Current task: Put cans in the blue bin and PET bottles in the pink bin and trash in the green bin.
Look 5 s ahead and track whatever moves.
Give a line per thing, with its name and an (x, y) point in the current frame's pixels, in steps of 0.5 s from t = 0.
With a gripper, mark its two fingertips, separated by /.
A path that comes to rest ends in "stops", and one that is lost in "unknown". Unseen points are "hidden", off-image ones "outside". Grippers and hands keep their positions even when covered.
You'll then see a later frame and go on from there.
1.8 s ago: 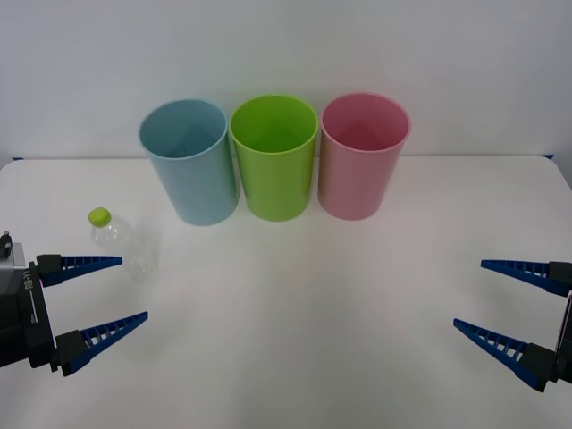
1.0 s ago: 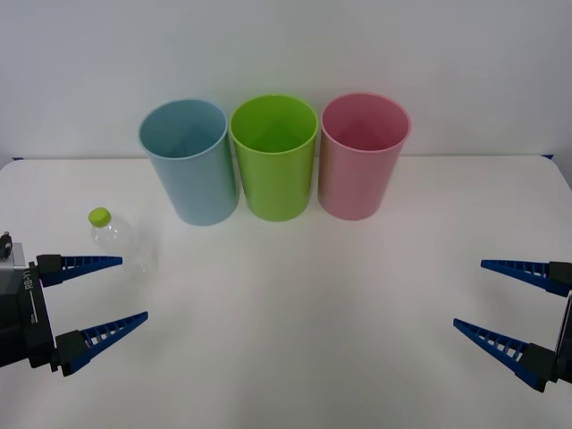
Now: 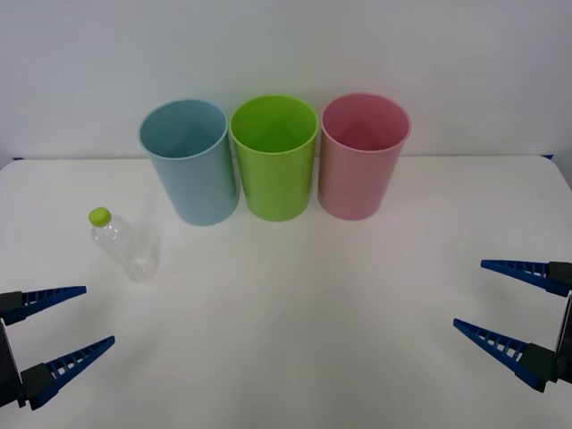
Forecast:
robot's left gripper: (111, 340)/(85, 293) (85, 336)/(53, 297) (82, 311)/(42, 285) (94, 286)/(51, 261) (103, 279)/(59, 256) (111, 271)/(64, 251) (132, 262)/(85, 241) (144, 252)/(98, 232) (156, 244)/(112, 224) (144, 236)/(128, 228) (147, 242)/(138, 238)

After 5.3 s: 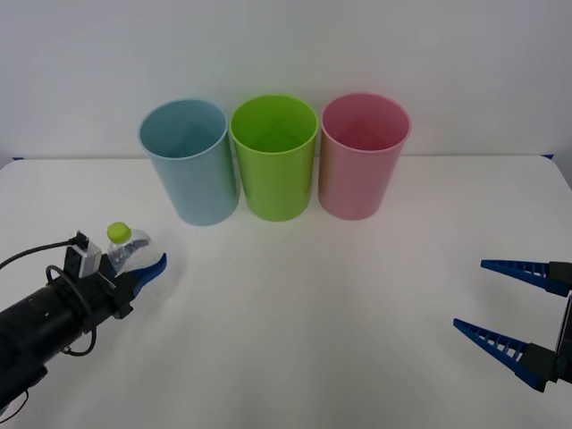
clear PET bottle with green cap: (142, 262) (154, 244) (157, 206) (245, 133) (332, 60) (380, 35) (381, 48) (378, 64) (366, 138) hidden hidden
robot's left gripper: (163, 251)/(155, 245) (180, 236)/(173, 228) (197, 204)/(190, 194) (303, 107)/(295, 98) (376, 36)/(367, 30) (409, 32)/(400, 26) (406, 51)/(397, 44) (411, 58)/(384, 37) (420, 61)/(374, 30) (423, 60)/(377, 29) (396, 49)/(353, 17)

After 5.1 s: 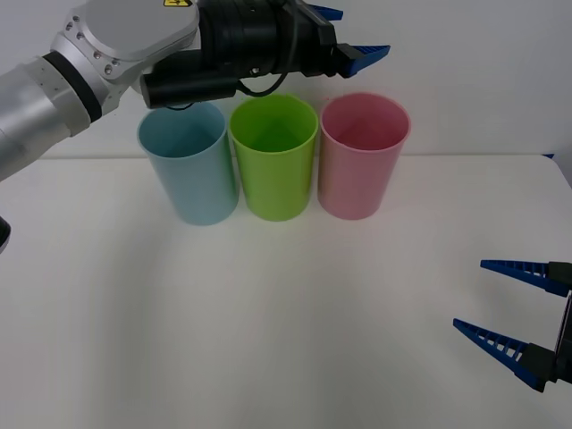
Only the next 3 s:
robot's left gripper: (390, 49)/(348, 15) (313, 61)/(276, 24) (221, 116)/(192, 73) (137, 195)/(118, 146) (115, 274)/(95, 220) (115, 327)/(88, 275) (123, 349)/(97, 294)

